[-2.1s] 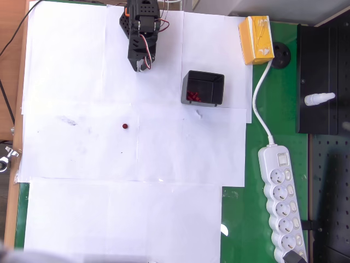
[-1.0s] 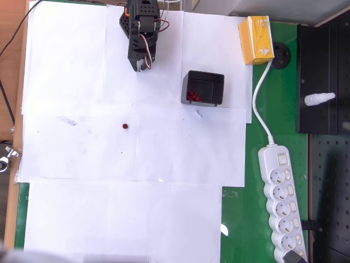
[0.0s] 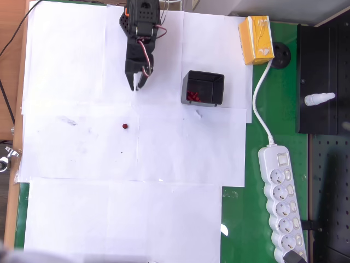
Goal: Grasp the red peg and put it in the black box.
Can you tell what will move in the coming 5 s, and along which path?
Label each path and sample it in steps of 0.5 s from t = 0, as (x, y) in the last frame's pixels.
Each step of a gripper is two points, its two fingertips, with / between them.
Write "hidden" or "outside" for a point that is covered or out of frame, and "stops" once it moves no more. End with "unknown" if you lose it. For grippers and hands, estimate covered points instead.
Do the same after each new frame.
black robot gripper: (133, 90)/(137, 90) (131, 101)/(135, 101) (129, 104)/(133, 104) (125, 105)/(129, 105) (123, 106)/(129, 107) (121, 111)/(136, 113) (120, 115)/(143, 117) (120, 116)/(146, 118) (119, 117)/(149, 118) (119, 120)/(150, 120) (118, 124)/(150, 124)

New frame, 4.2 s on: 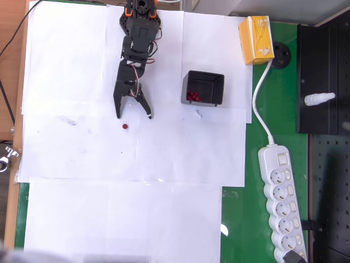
black robot gripper: (119, 118)/(150, 118) (118, 122)/(150, 122) (118, 126)/(150, 125) (118, 129)/(150, 128) (118, 129)/(150, 129) (118, 129)/(150, 129) (118, 130)/(148, 130) (118, 130)/(147, 131) (118, 130)/(147, 131) (118, 129)/(144, 131) (119, 129)/(132, 131)

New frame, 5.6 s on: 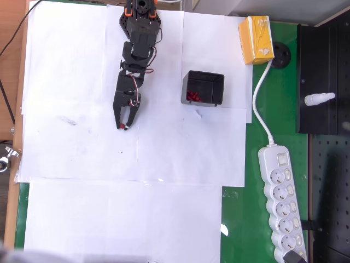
red peg: (122, 126) (116, 125) (126, 120) (163, 98) (197, 82) (204, 87) (202, 93) (201, 96) stops
black robot gripper: (119, 129)/(125, 130) (112, 127)/(119, 129) (122, 121)/(129, 123) (160, 98)/(166, 100) (194, 81)/(200, 83) (202, 84)/(211, 88) (201, 85)/(216, 93) (175, 92)/(185, 96) (143, 93)/(147, 93) (133, 86)/(137, 86) (136, 71)/(139, 71)

